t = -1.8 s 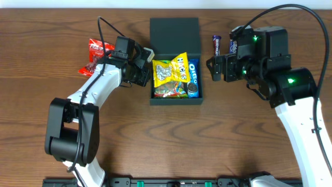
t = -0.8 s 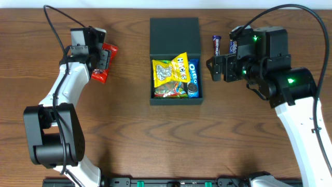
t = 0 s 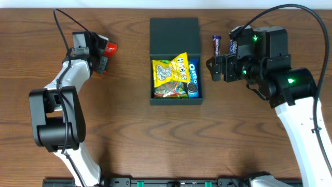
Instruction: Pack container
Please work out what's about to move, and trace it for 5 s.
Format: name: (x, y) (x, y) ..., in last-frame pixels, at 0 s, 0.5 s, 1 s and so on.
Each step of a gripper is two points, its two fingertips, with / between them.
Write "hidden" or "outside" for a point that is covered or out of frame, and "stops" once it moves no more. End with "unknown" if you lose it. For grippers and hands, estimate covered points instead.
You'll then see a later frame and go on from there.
red Hacks candy bag: (100, 56) (105, 38) (172, 58) (173, 69) (174, 79) (173, 85) stops
left gripper: (103, 72)/(96, 66) (105, 58)/(101, 54) (159, 74)/(161, 70) (162, 81)/(164, 77) (164, 87)/(166, 83) (165, 92)/(168, 86) (162, 92)/(169, 84) (163, 87)/(170, 79) (167, 85)/(172, 81) (169, 89)/(173, 86) (165, 83)/(170, 79)

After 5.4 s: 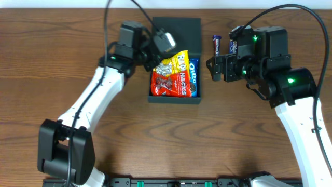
left gripper: (153, 70)/(157, 64) (140, 64)/(146, 57) (143, 67)/(152, 56) (141, 65)/(149, 52) (135, 61)/(140, 44) (125, 65)/(132, 48) (116, 68)/(127, 51) stops
right gripper: (208, 63)/(215, 79) (208, 63)/(215, 79) (208, 54)/(214, 69) (214, 48)/(222, 58) (223, 44)/(236, 47) (218, 48)/(232, 50) (213, 52)/(227, 54) (207, 54)/(223, 54) (207, 54)/(222, 54) (209, 55)/(220, 55) (211, 58)/(218, 58)

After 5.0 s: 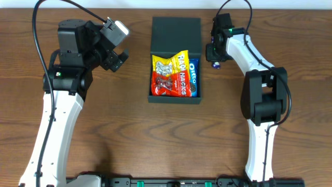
Dairy Milk chocolate bar: (215, 52) (220, 51) (204, 50) (194, 66) (195, 75) (197, 79) stops
right gripper: (211, 58)/(218, 58) (216, 56)/(223, 56) (201, 55)/(208, 55) (190, 71)/(198, 71) (191, 78)/(200, 78) (198, 70)/(208, 70) (207, 51)/(222, 54) (234, 33)/(253, 45) (226, 37)/(244, 44) (221, 43)/(240, 47) (223, 47)/(239, 50)

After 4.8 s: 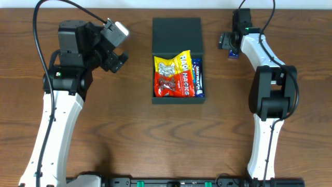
blue Eclipse mint pack: (234, 49) (234, 49) (230, 53) (224, 35) (205, 53) (189, 70) (190, 81) stops
left gripper: (116, 71)/(128, 53) (116, 70)/(128, 52) (116, 70)/(128, 52) (116, 70)/(128, 52) (116, 70)/(128, 52) (116, 70)/(128, 52) (116, 70)/(128, 52) (116, 70)/(128, 52) (114, 70)/(125, 54) (116, 64)/(124, 52) (126, 51)/(131, 39)
right gripper: (220, 47)/(239, 50) (226, 48)/(239, 50) (225, 50)/(236, 52) (218, 33)/(230, 35) (199, 50)/(211, 51) (183, 67)/(195, 67) (183, 77)/(196, 77) (179, 70)/(195, 70) (186, 53)/(204, 54) (207, 43)/(221, 47) (212, 39)/(221, 44)

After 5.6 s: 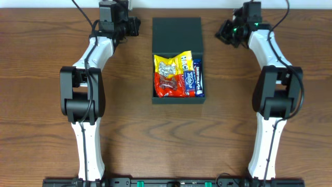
dark green box with hinged lid: (178, 61) (178, 60) (178, 58) (179, 54) (180, 58) (180, 72) (178, 78) (178, 80) (178, 81) (178, 82) (178, 84)
left gripper: (137, 34)/(140, 23) (143, 40)/(144, 29) (149, 44)/(149, 34) (148, 31)/(150, 22) (146, 30)/(150, 25) (135, 37)/(137, 33) (132, 40)/(135, 38) (136, 48)/(139, 46) (154, 75)/(158, 71) (158, 82)/(162, 78) (162, 89)/(166, 85)
right gripper: (217, 35)/(221, 40) (209, 36)/(212, 41) (204, 34)/(206, 39) (209, 32)/(210, 37) (213, 41)/(214, 44) (213, 48)/(214, 55) (208, 57)/(209, 60) (209, 54)/(210, 57) (211, 47)/(212, 51) (205, 72)/(207, 76) (200, 96)/(202, 101)

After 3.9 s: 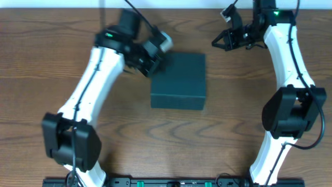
left gripper: (153, 74)/(157, 70) (157, 81)/(161, 77) (161, 88)/(165, 83) (163, 90)/(167, 86) (163, 91)/(167, 87) (156, 98)/(160, 92) (151, 114)/(149, 100) (148, 132)/(137, 108) (145, 151)/(125, 115) (129, 120)/(97, 101) (114, 98)/(74, 95)
right gripper: (212, 43)/(213, 46) (207, 67)/(208, 71) (201, 92)/(203, 96) (194, 105)/(196, 113) (190, 103)/(190, 110) (196, 104)/(200, 114) (200, 114)/(209, 119) (202, 127)/(218, 124) (204, 139)/(227, 128) stops

